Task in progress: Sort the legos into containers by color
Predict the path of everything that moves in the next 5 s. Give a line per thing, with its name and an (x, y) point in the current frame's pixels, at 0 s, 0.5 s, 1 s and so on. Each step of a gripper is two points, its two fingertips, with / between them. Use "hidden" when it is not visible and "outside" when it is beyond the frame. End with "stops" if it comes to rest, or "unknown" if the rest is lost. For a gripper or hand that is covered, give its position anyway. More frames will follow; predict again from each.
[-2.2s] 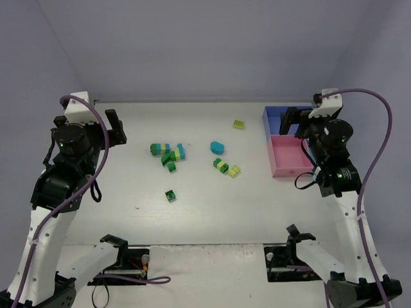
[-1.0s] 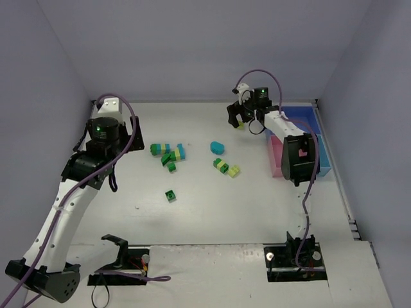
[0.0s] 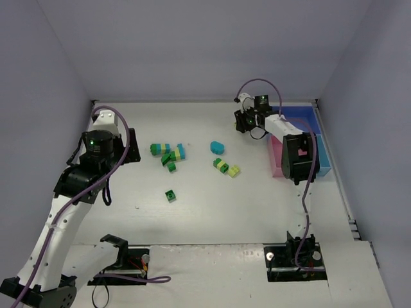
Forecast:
lime flat lego brick: (239, 126) hidden hidden hidden (315, 161) stops
pale lime lego brick: (234, 171) (234, 171) (234, 171) (234, 171) (234, 171) (234, 171) (234, 171) (241, 166) (283, 150) (315, 143) (310, 149)
robot's left gripper: (111, 149)/(136, 146) (118, 155)/(142, 152) (123, 160)/(147, 160) (125, 161)/(149, 162) (131, 155)/(154, 156) (134, 152)/(157, 151) (134, 153)/(157, 152) (133, 156)/(157, 155) (134, 156)/(157, 155) (136, 157)/(159, 158) (136, 157)/(159, 159)
robot's right gripper: (237, 127)/(240, 125) (282, 114)/(288, 112) (312, 136)/(318, 136) (308, 143)/(324, 144) (278, 116)/(295, 119) (236, 156)/(246, 161) (233, 167)/(241, 172) (234, 170)/(239, 172) (286, 130)/(291, 131) (310, 140)/(315, 141) (304, 136)/(322, 137)

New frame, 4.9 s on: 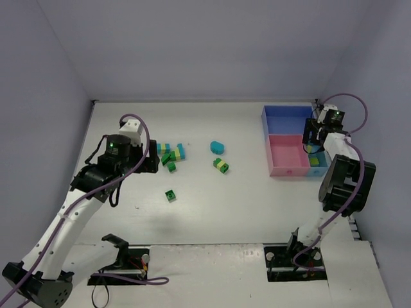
teal rounded lego block: (217, 148) (217, 148) (218, 147) (219, 146) (240, 141) (249, 162) (249, 162) (248, 162) hidden hidden hidden
robot's right gripper: (305, 139)/(322, 141) (260, 122)/(277, 118) (213, 146)/(226, 137) (212, 145)/(219, 141) (266, 127)/(266, 127) (258, 132)/(268, 131) (238, 153)/(255, 150) (237, 161)/(254, 161) (240, 161)/(252, 162) (275, 138)/(287, 141) (275, 145)/(295, 153)

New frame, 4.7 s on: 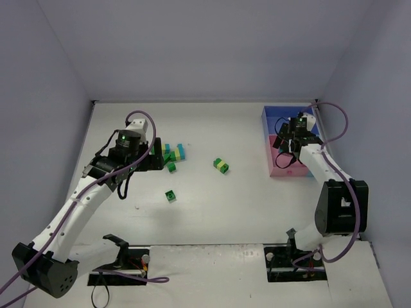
green square lego brick: (170, 196) (170, 196) hidden (170, 196) hidden hidden hidden hidden (272, 122) (272, 122) hidden
robot's left gripper: (141, 161)/(163, 160) (135, 157)/(158, 157) (124, 158)/(148, 157) (119, 162)/(144, 161) (123, 161)/(147, 160) (130, 161)/(154, 160) (132, 160)/(155, 159) (132, 160)/(155, 158) (129, 160)/(153, 159) (129, 162)/(152, 161) (135, 160)/(158, 159)
robot's right gripper: (278, 146)/(294, 152) (241, 143)/(262, 143) (170, 185)/(186, 174) (166, 199)/(175, 193) (197, 156)/(202, 155) (279, 116)/(284, 117) (270, 114)/(284, 116) (182, 155)/(197, 145) (165, 178)/(179, 168) (171, 170)/(175, 167) (254, 108)/(259, 108)

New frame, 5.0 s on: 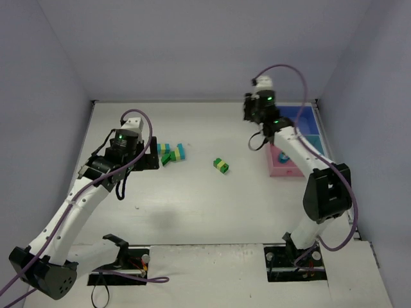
green oblong lego brick: (166, 159) (166, 159) hidden (166, 160) (168, 159) (181, 148) (191, 139) hidden hidden hidden (209, 130)
robot's left gripper: (135, 160)/(158, 159) (140, 165)/(162, 165) (155, 158)/(171, 162) (161, 155)/(170, 159) (170, 157)/(172, 159) (180, 134)/(183, 133) (192, 130)/(194, 129) (189, 126)/(191, 124) (191, 125)/(192, 123) (188, 130)/(195, 121) (161, 136)/(176, 128)
robot's right gripper: (245, 110)/(250, 110) (279, 121)/(292, 124) (267, 111)/(283, 114) (248, 128)/(263, 129) (246, 131)/(262, 131) (216, 143)/(231, 140) (190, 143)/(204, 138) (186, 139)/(198, 135) (185, 134)/(194, 130) (188, 134)/(193, 132) (246, 122)/(251, 122)

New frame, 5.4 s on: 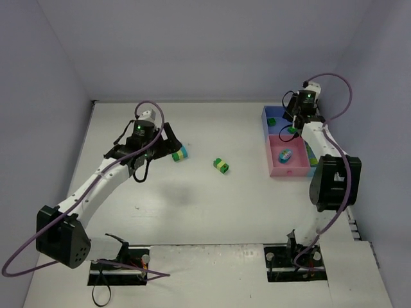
green and lime lego stack: (219, 164) (219, 164) (219, 164) (219, 164) (219, 164) (219, 164) (218, 165) (210, 154) (203, 143) (201, 141) (200, 139)
dark green lego brick: (224, 169) (224, 169) (224, 169) (224, 169) (224, 169) hidden hidden hidden (210, 149) (206, 148) (205, 148)
robot's left gripper: (165, 151)/(181, 145) (188, 163)/(206, 155) (188, 163)/(206, 156) (175, 155)/(192, 152) (172, 157)/(190, 156) (172, 157)/(190, 157) (172, 159)/(190, 159) (178, 155)/(194, 152) (186, 137)/(200, 133) (194, 140)/(206, 136) (201, 139)/(204, 138)
robot's right gripper: (287, 113)/(292, 115) (277, 116)/(291, 120) (228, 141)/(240, 138) (218, 167)/(229, 161) (221, 174)/(230, 168) (221, 173)/(228, 167) (222, 172)/(225, 169) (214, 160)/(217, 156) (206, 152)/(209, 148) (201, 150)/(204, 146) (200, 149)/(203, 145)

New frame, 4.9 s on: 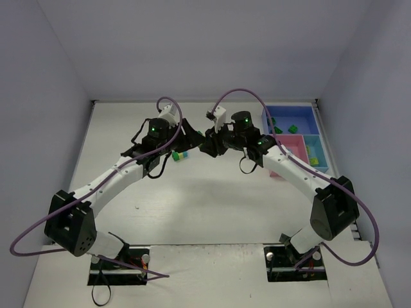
green and lime lego stack: (200, 139) (200, 140) (193, 135) (193, 141) (195, 140) (204, 134) (206, 130) stops
dark green lego brick: (205, 147) (207, 152) (228, 152) hidden (276, 122) stops
robot's left gripper: (198, 141)/(204, 138) (201, 143)/(205, 142) (194, 138)/(197, 137) (195, 145)/(199, 144) (195, 143)/(199, 143) (205, 135)/(208, 134) (208, 131)/(210, 129) (210, 131)/(211, 128) (210, 131)/(212, 128) (210, 130)/(212, 127) (202, 129)/(206, 123)
robot's right gripper: (200, 149)/(203, 145) (203, 155)/(207, 151) (231, 149)/(236, 147) (285, 116)/(291, 117) (270, 118)/(283, 119) (215, 136)/(226, 128) (207, 140)/(216, 131) (206, 136)/(213, 128) (204, 135)/(210, 128) (204, 134)/(208, 130) (205, 136)/(209, 132)

